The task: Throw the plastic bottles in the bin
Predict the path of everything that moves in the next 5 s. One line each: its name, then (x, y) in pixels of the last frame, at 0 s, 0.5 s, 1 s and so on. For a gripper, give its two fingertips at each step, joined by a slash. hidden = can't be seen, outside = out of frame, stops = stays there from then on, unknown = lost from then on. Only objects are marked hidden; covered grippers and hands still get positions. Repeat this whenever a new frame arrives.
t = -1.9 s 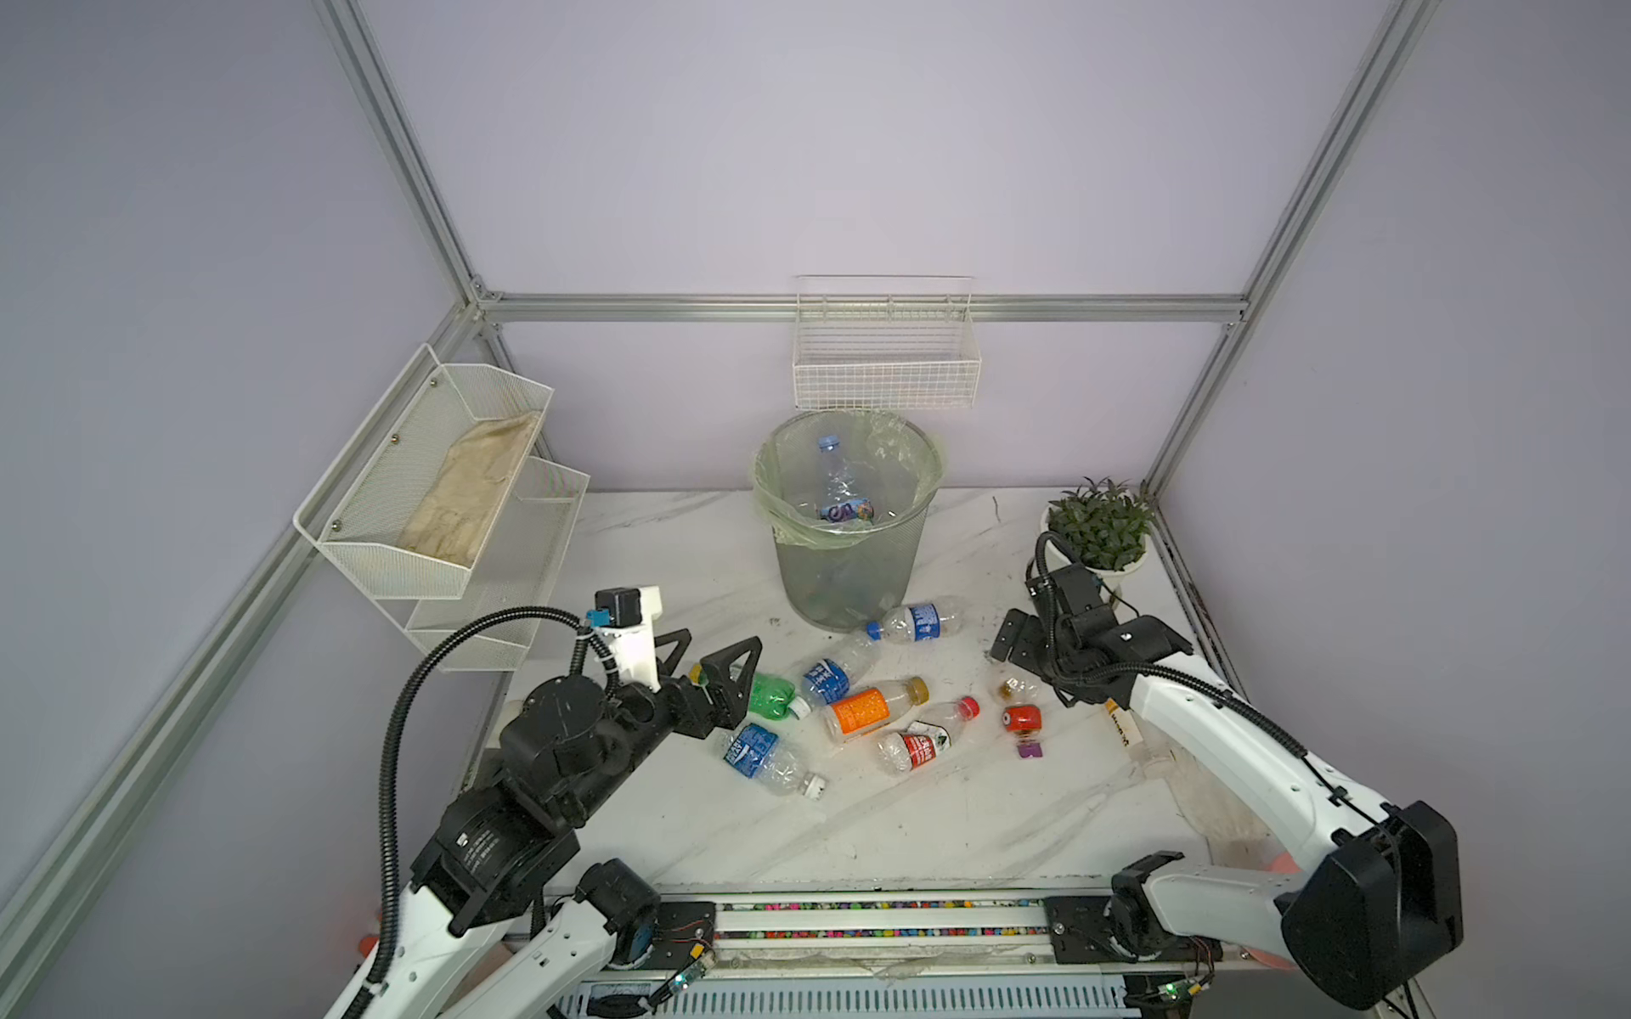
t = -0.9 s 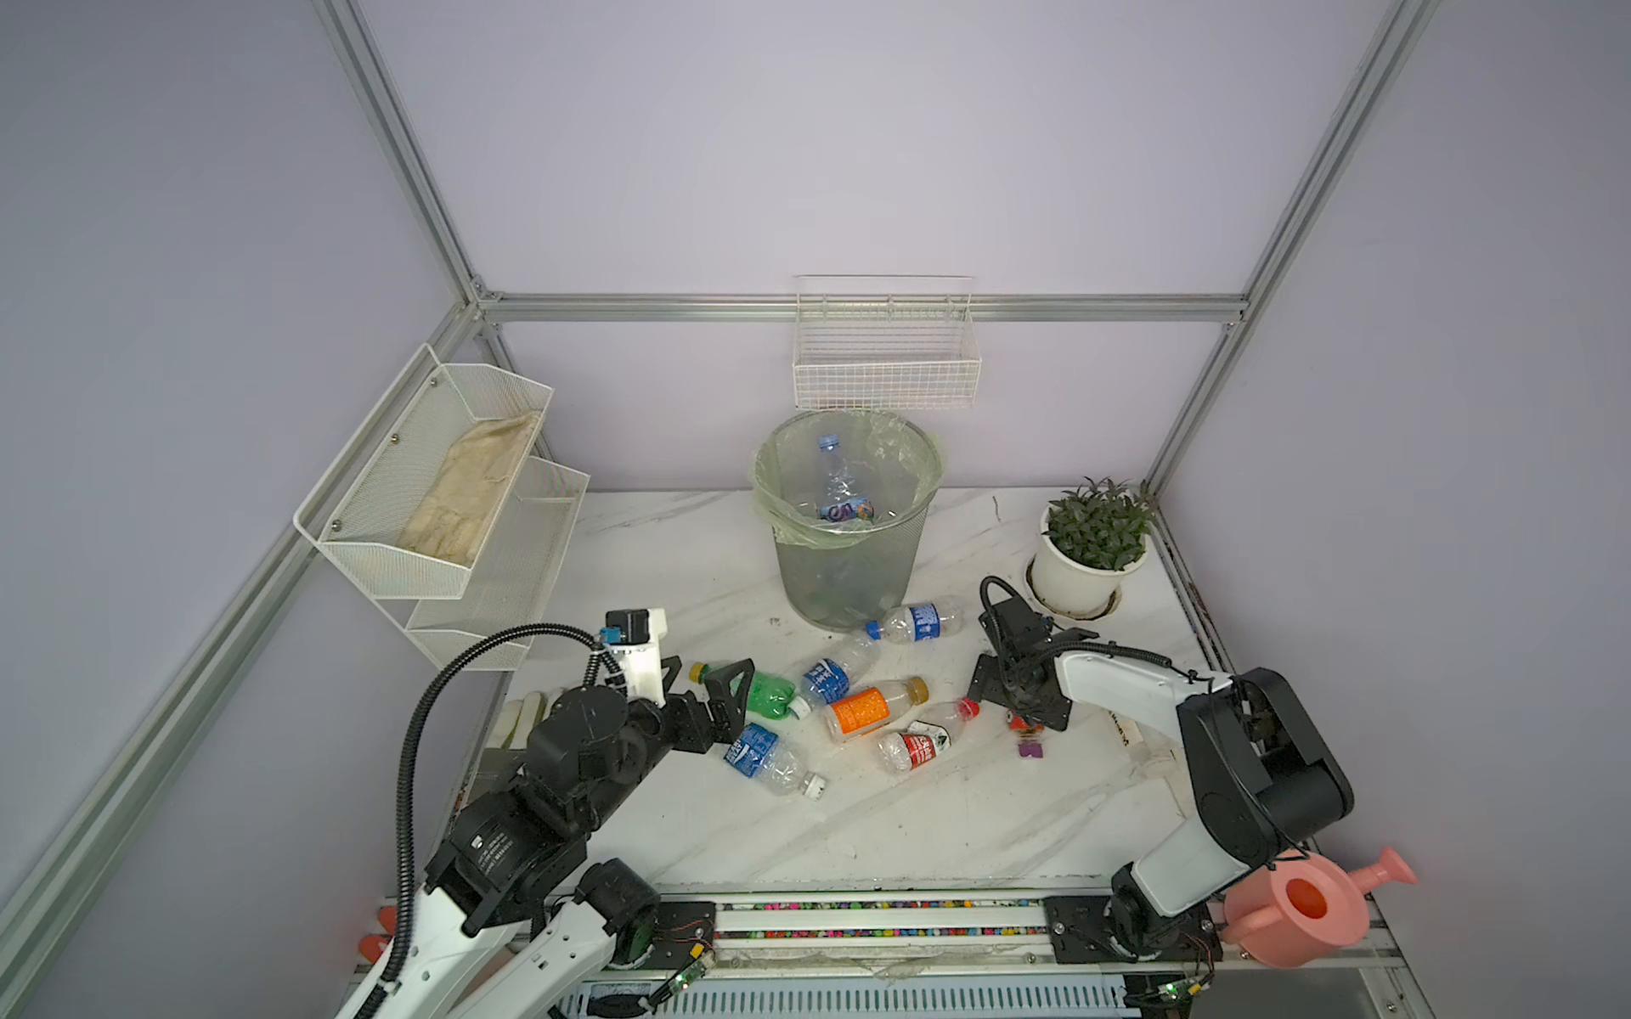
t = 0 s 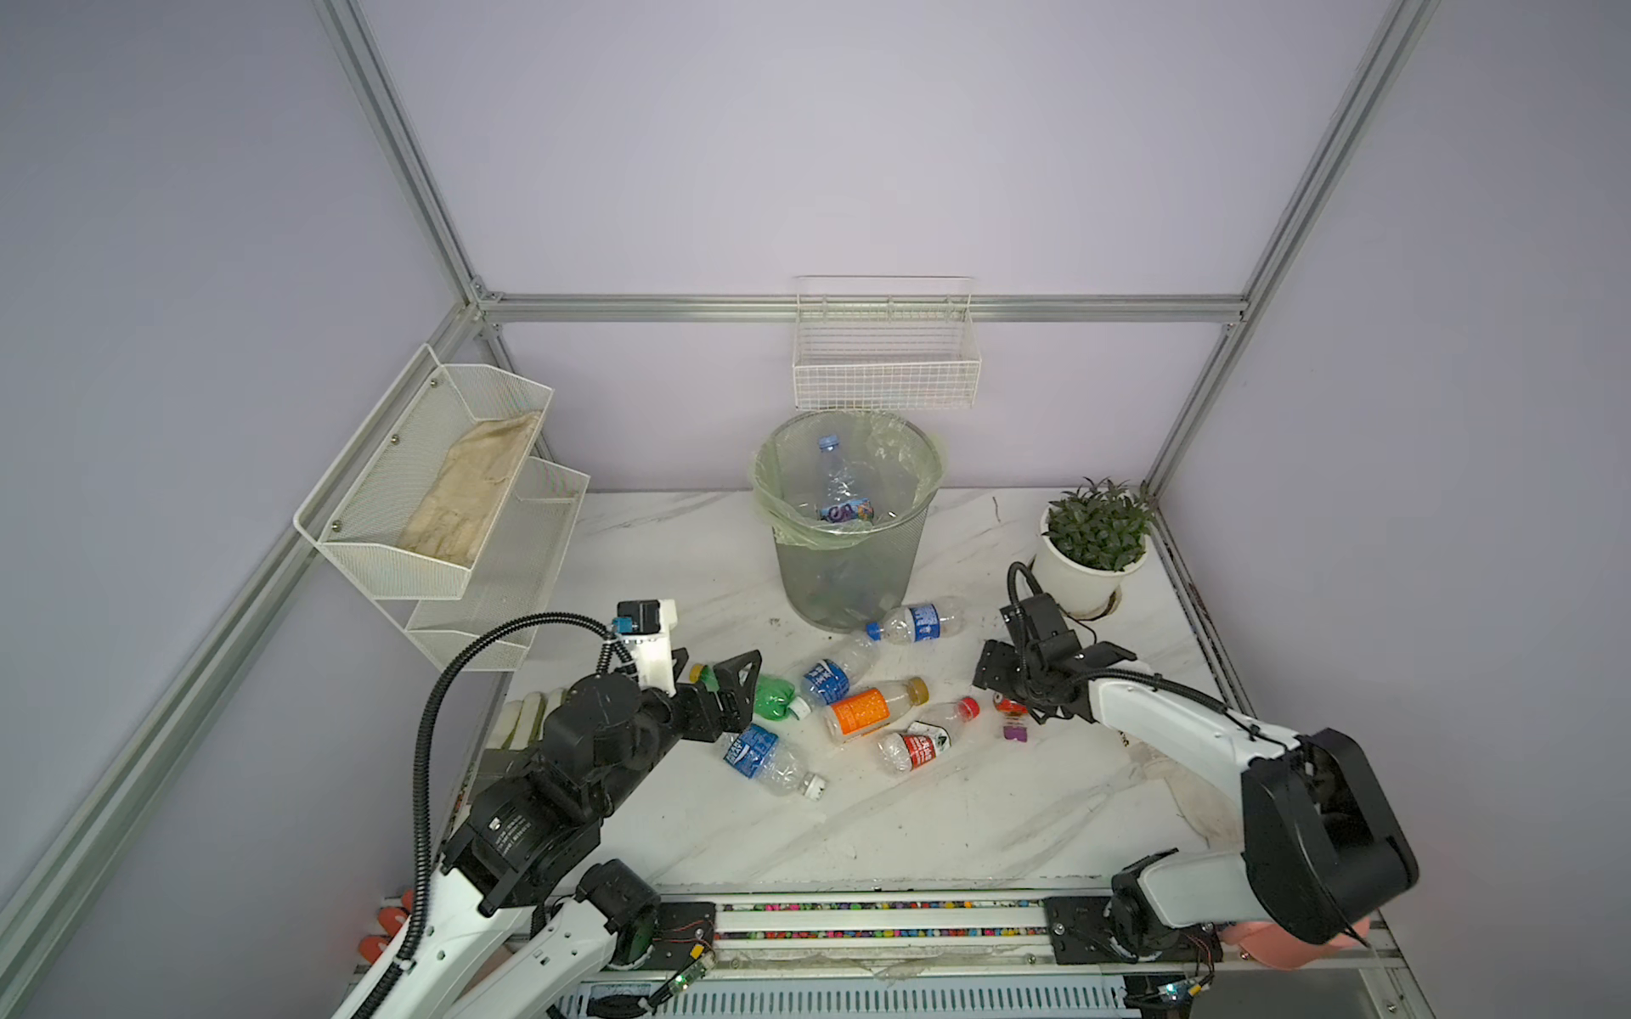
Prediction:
clear bottle with purple cap and red label: (1009, 685) (1009, 639) (1019, 616) (1029, 593) (1045, 582) (1064, 572) (1081, 563) (1064, 545) (1022, 499) (912, 479) hidden
robot's left gripper: (691, 652)/(760, 655) (686, 663)/(754, 666) (689, 668)/(755, 668) (694, 675)/(758, 674) (700, 678)/(762, 676) (702, 681)/(762, 679) (702, 684)/(761, 681) stops
robot's right gripper: (980, 667)/(1024, 685) (974, 609)/(1013, 626) (981, 581)/(1015, 590) (990, 565)/(1018, 568) (1006, 562)/(1033, 563) (1020, 547)/(1046, 549) (1036, 541)/(1063, 543) (1037, 539)/(1064, 541) (1020, 503)/(1049, 507) (886, 407)/(927, 423) (895, 419)/(947, 435)

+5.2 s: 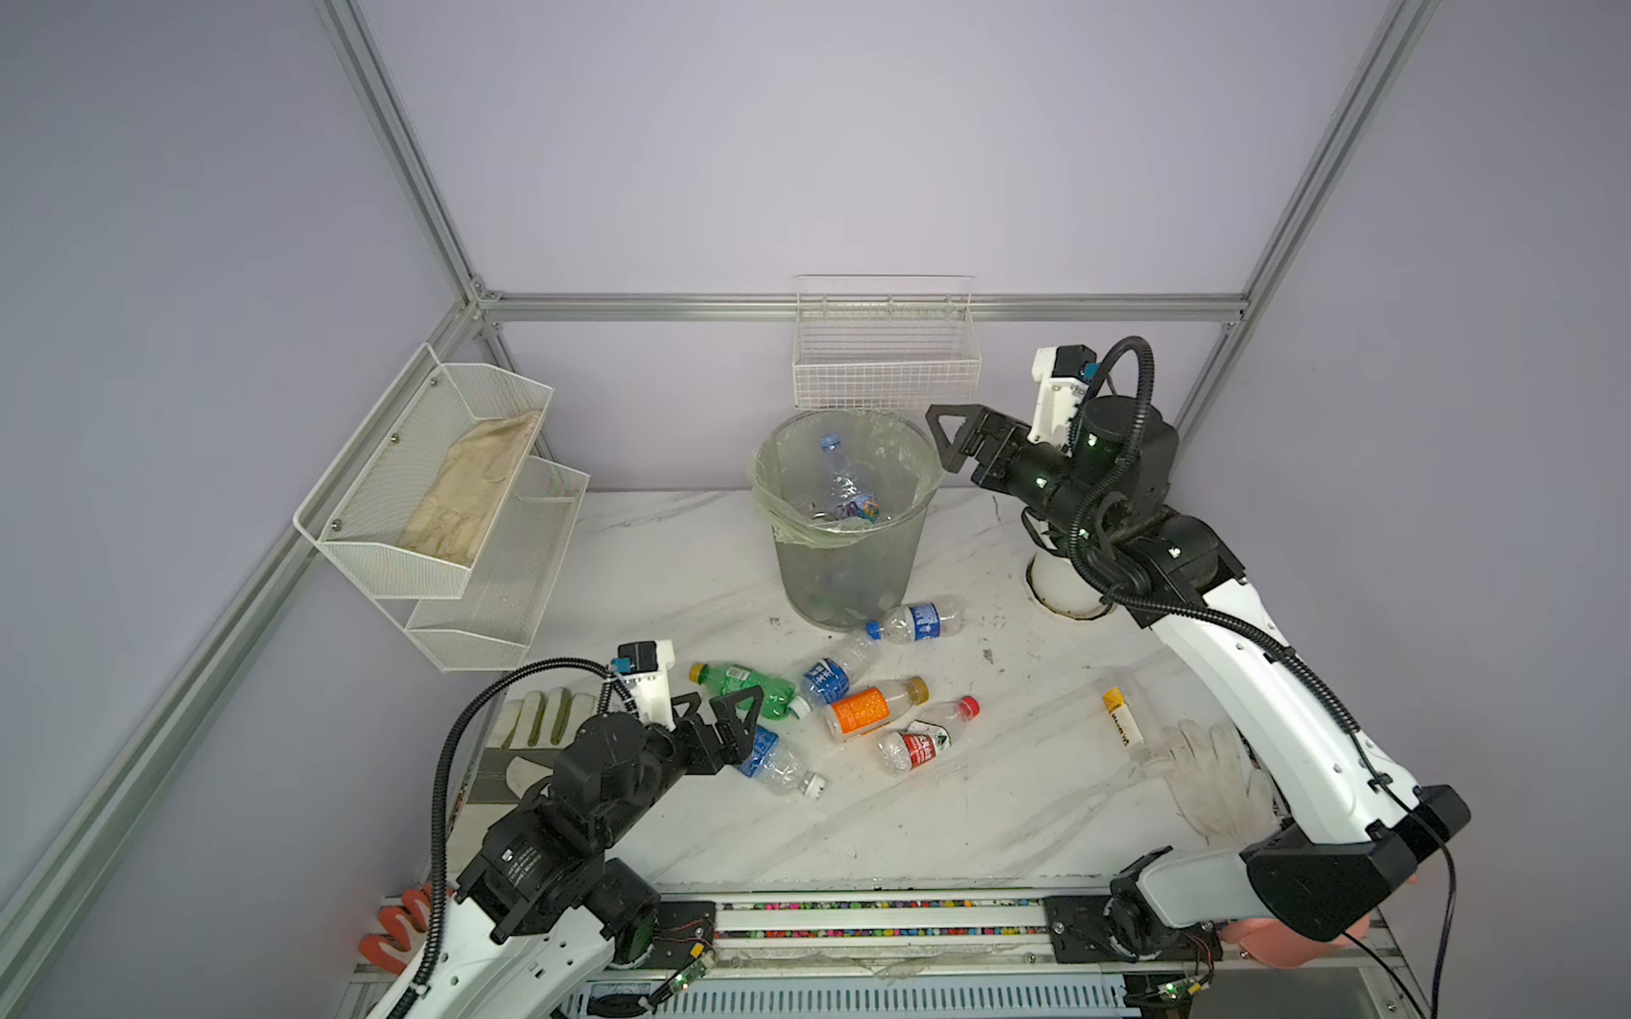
clear bottle with yellow and white label: (1131, 723) (1131, 723) (1131, 723) (1131, 723) (1130, 724) (1109, 731) (1071, 744) (1026, 757) (1005, 763) (995, 766) (992, 767)
robot's right gripper: (928, 413)/(980, 431) (983, 472)/(1040, 496) (1042, 563)/(1099, 603) (1164, 625)/(1206, 688) (1151, 684)/(1192, 740) (1121, 689)/(1157, 745) (1057, 673)/(1089, 729) (1031, 658)/(1067, 709) (1000, 699)/(1053, 733) (966, 741)/(1022, 764) (978, 754)/(1024, 774)

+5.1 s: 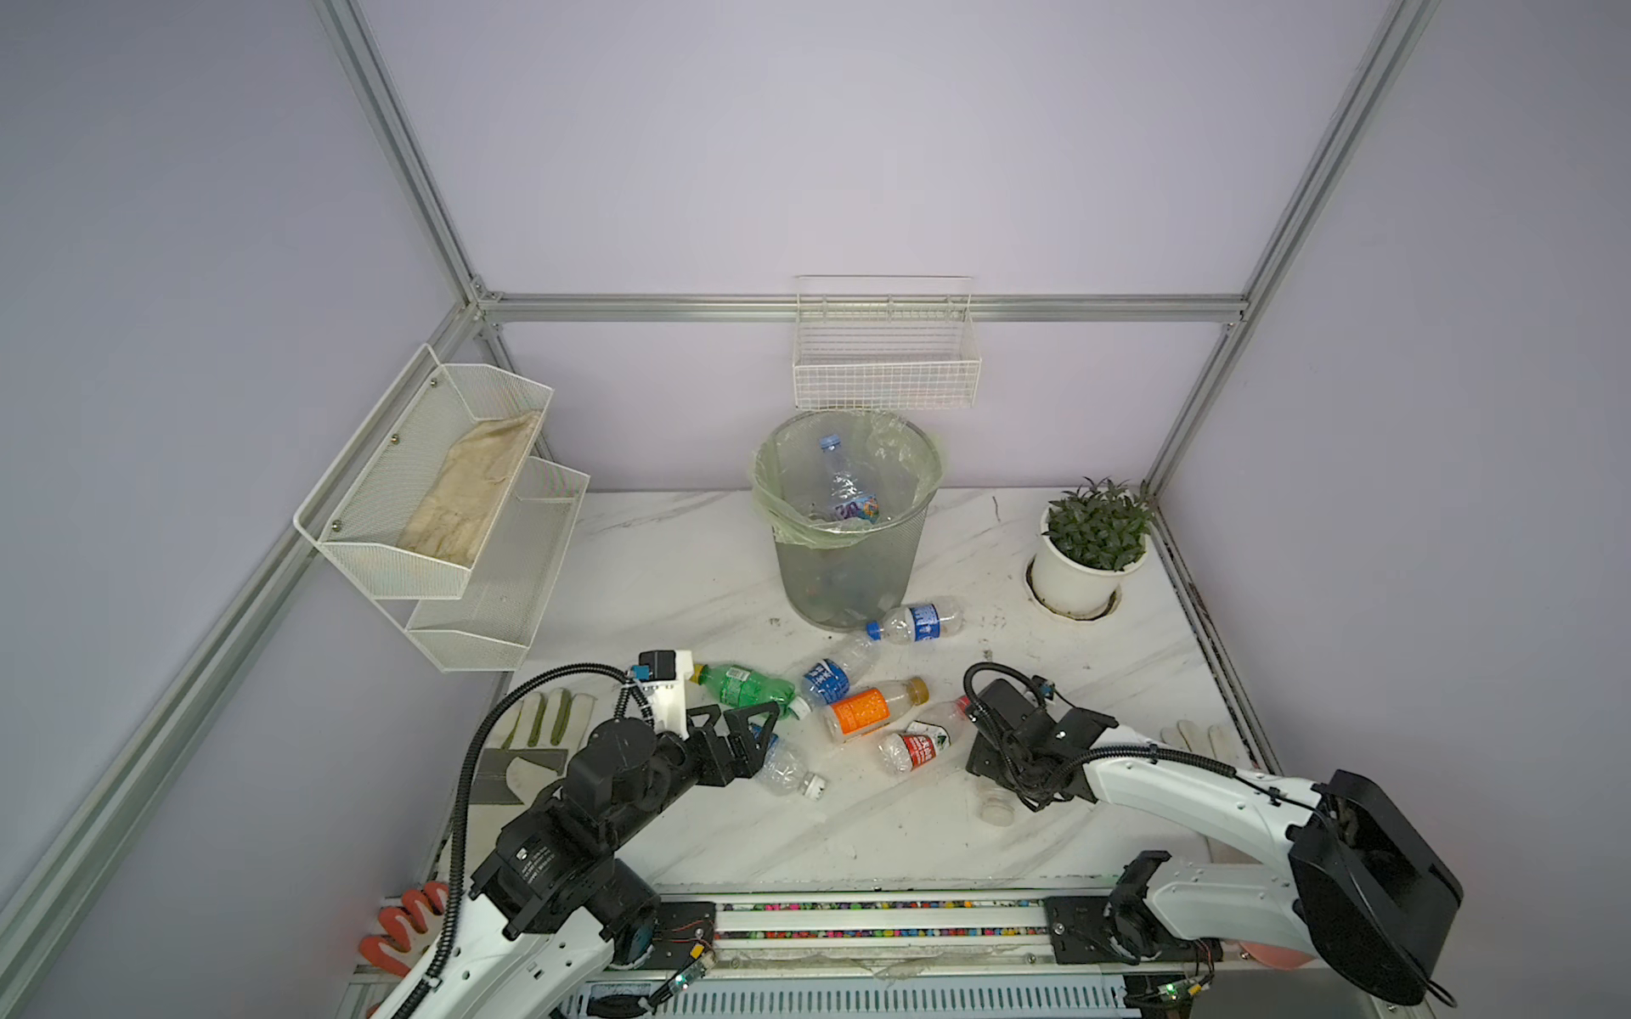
clear bottle with yellow and white label: (991, 767) (986, 746) (976, 637) (966, 542) (964, 500) (903, 470) (850, 494) stops
robot's left gripper: (722, 709)/(777, 707) (717, 711)/(772, 709) (716, 711)/(771, 708) (717, 712)/(773, 709) (718, 712)/(774, 709) (719, 712)/(775, 709) (708, 717)/(764, 715) (702, 725)/(761, 714) (698, 745)/(757, 717) (706, 768)/(761, 733) (722, 763)/(775, 726)
robot's right gripper: (979, 755)/(1022, 774) (982, 733)/(1018, 751) (948, 628)/(981, 637) (928, 525)/(963, 527) (933, 495)/(969, 496) (869, 442)/(908, 444) (831, 474)/(900, 473) (893, 451)/(963, 457) (928, 504)/(997, 512) (932, 540)/(1000, 550) (954, 556)/(1021, 571)

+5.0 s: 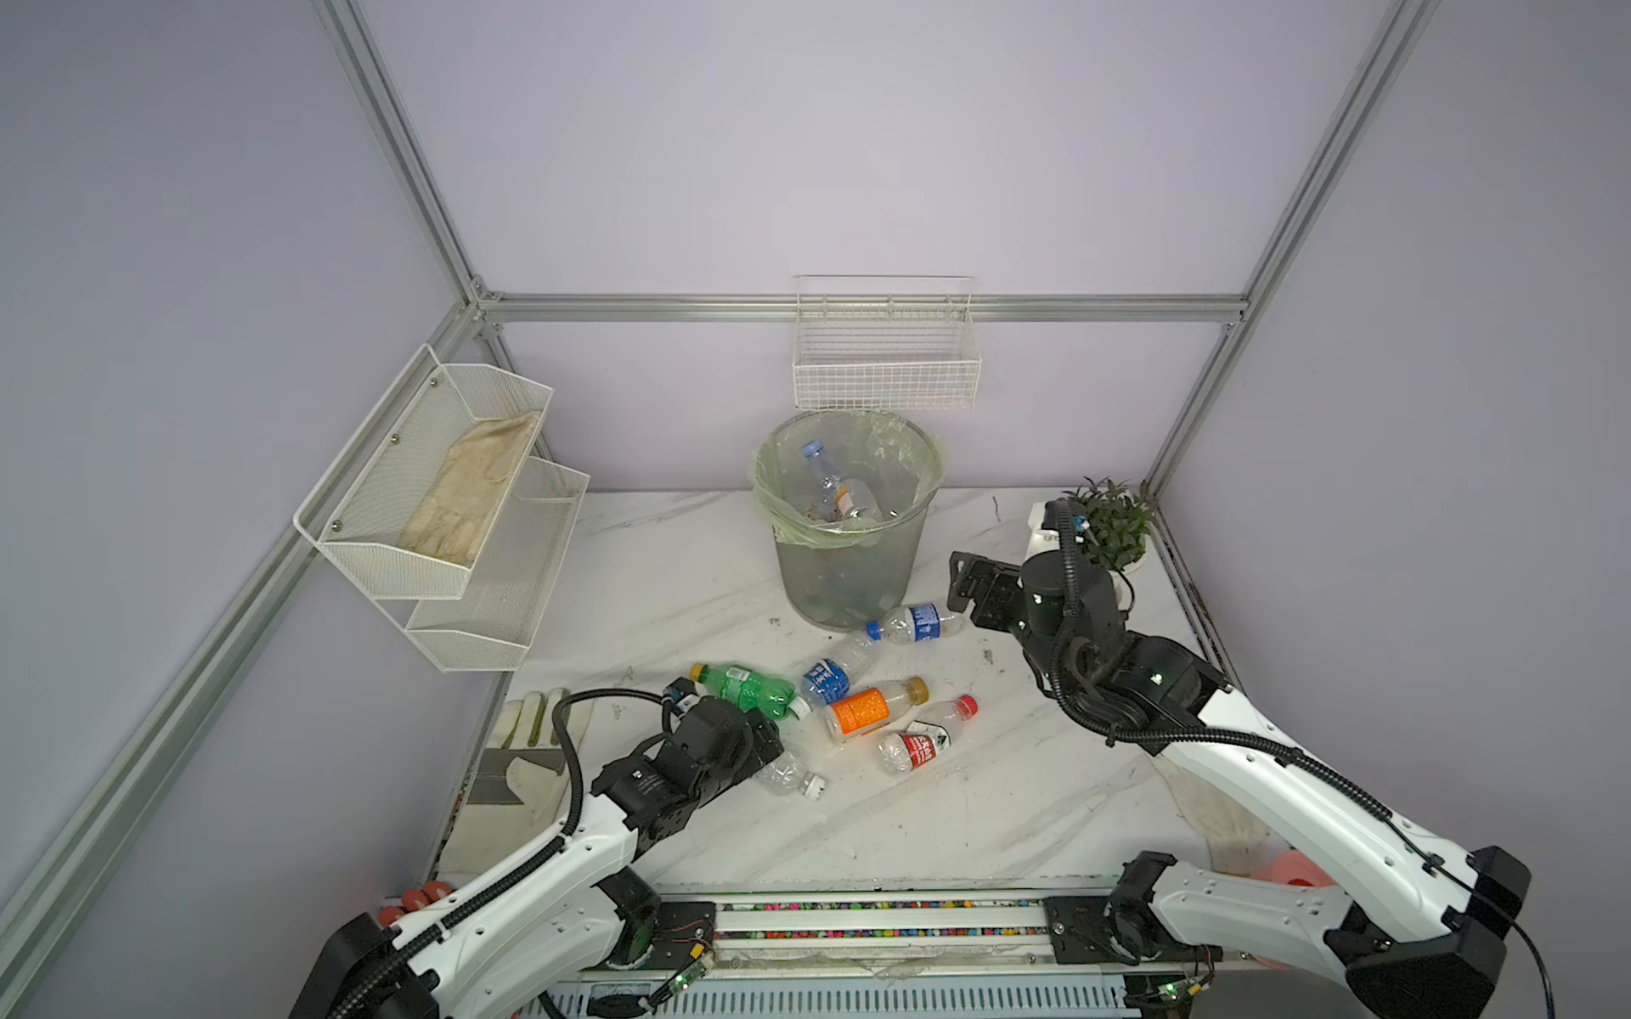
water bottle with blue label and white cap: (767, 757) (767, 757) (757, 769) (747, 741) (731, 726) (738, 678) (737, 620) (722, 539) (754, 464) (801, 435) (805, 478)
robot's left gripper: (722, 763)/(775, 726) (728, 766)/(771, 735) (735, 760)/(761, 740) (724, 738)/(744, 719) (710, 713)/(734, 702) (733, 668)/(758, 669) (718, 598)/(749, 608) (704, 523)/(740, 542) (728, 455)/(768, 470) (801, 361)/(840, 370) (798, 360)/(882, 383)
robot's right gripper: (954, 556)/(1021, 571) (970, 555)/(1037, 575) (976, 557)/(1042, 578) (983, 561)/(1048, 583) (980, 564)/(1044, 584) (977, 572)/(1041, 591) (972, 576)/(1036, 594) (965, 583)/(1028, 599) (961, 596)/(1023, 610) (958, 603)/(1019, 617) (986, 607)/(1044, 620)

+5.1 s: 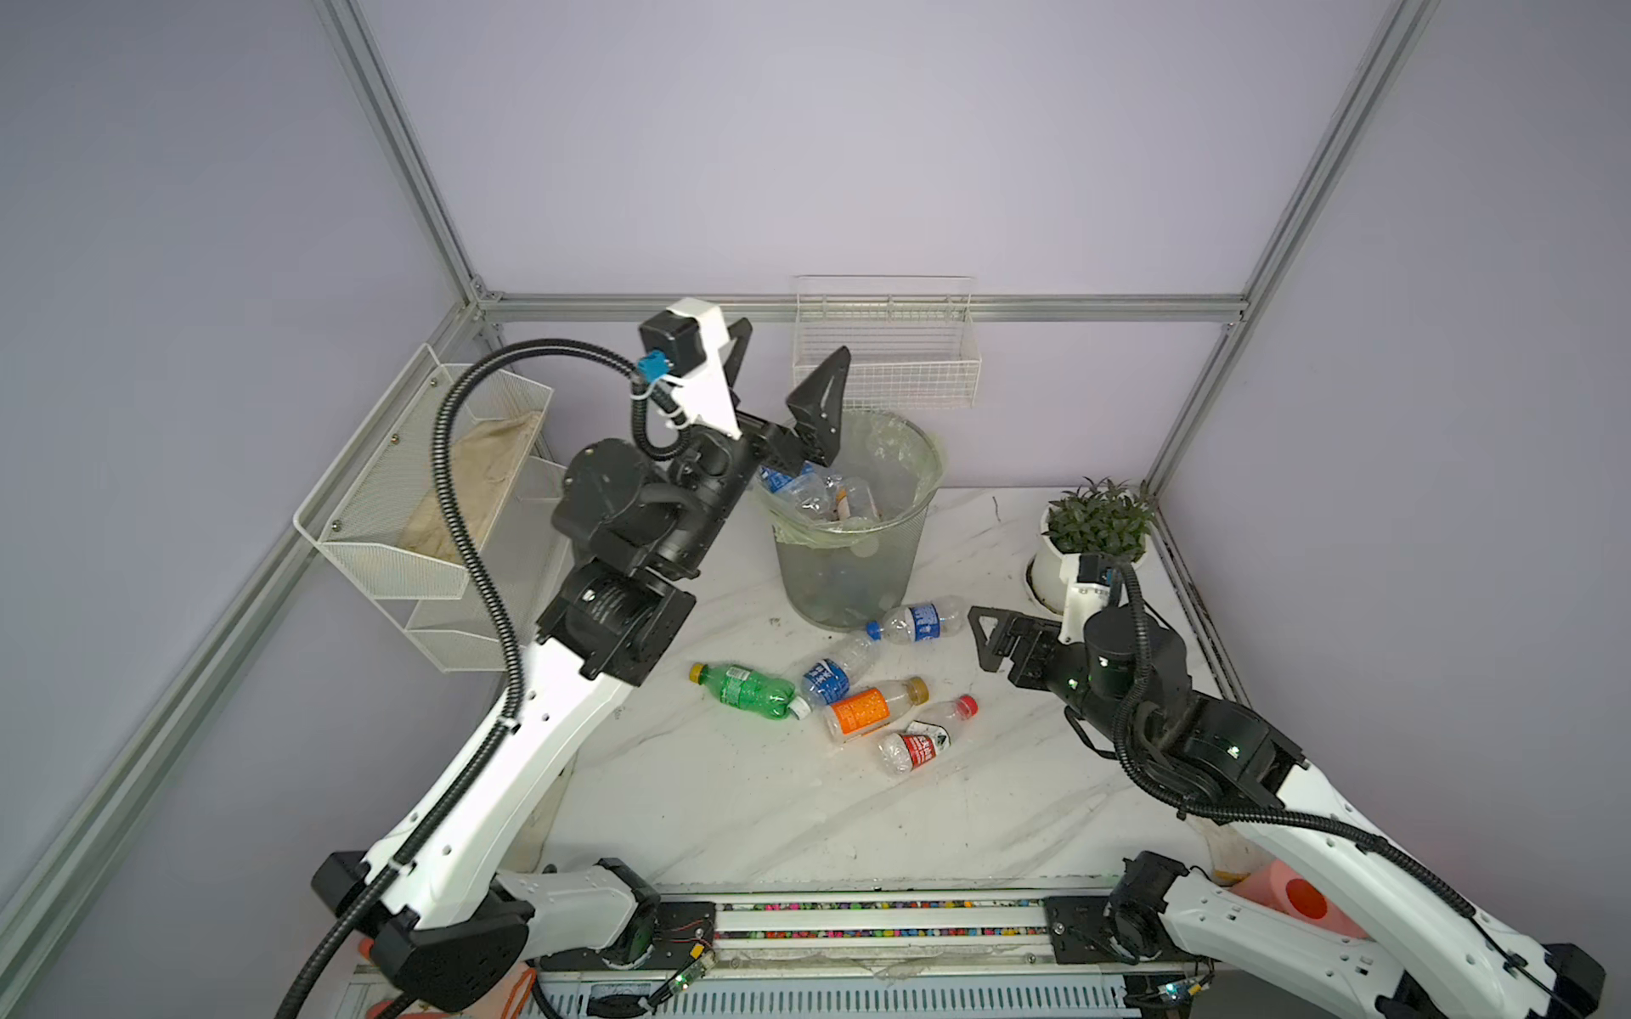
robot's left gripper: (750, 323)/(843, 351) (650, 331)/(752, 372) (633, 420)/(729, 456) (670, 512)/(752, 528) (664, 567)/(740, 571) (651, 588)/(725, 588) (648, 600)/(721, 597) stops
robot's right gripper: (972, 611)/(1031, 624) (958, 611)/(1015, 623) (935, 613)/(992, 624) (924, 616)/(981, 626) (908, 636)/(965, 654) (921, 671)/(972, 702) (926, 717)/(976, 757) (916, 720)/(956, 759) (919, 724)/(952, 758) (930, 733)/(940, 744) (937, 730)/(942, 736)

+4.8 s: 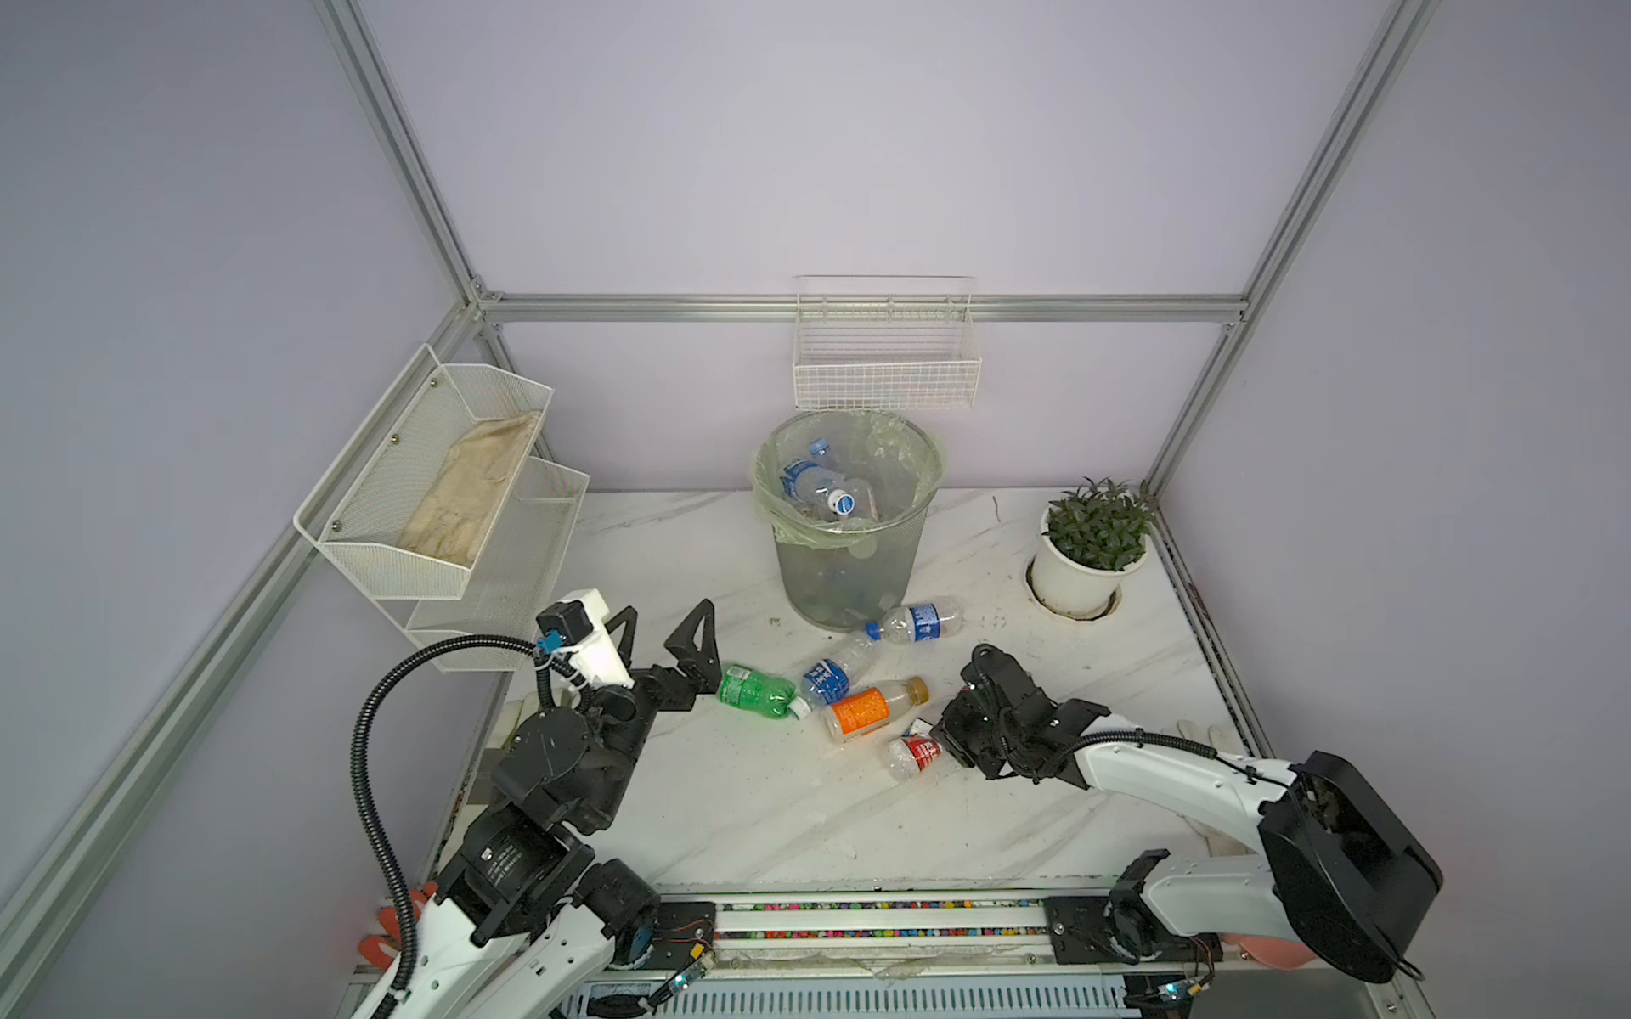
clear bottle with red cap and red label: (930, 736) (933, 716) (938, 673) (932, 623) (935, 571) (932, 488) (887, 446) (878, 466) stops
robot's left gripper: (638, 608)/(711, 602) (637, 608)/(710, 602) (637, 609)/(710, 603) (640, 613)/(712, 607) (641, 614)/(713, 607) (642, 614)/(714, 607) (643, 619)/(714, 614) (638, 629)/(710, 624) (653, 628)/(724, 623) (677, 641)/(748, 629) (675, 680)/(740, 647)
robot's right gripper: (935, 732)/(940, 738) (937, 712)/(942, 718) (945, 670)/(950, 675) (930, 636)/(936, 639) (940, 571)/(946, 572) (953, 491)/(961, 492) (886, 428)/(899, 428) (855, 448)/(929, 448) (880, 484)/(954, 483) (891, 502)/(963, 502) (891, 519)/(962, 520)

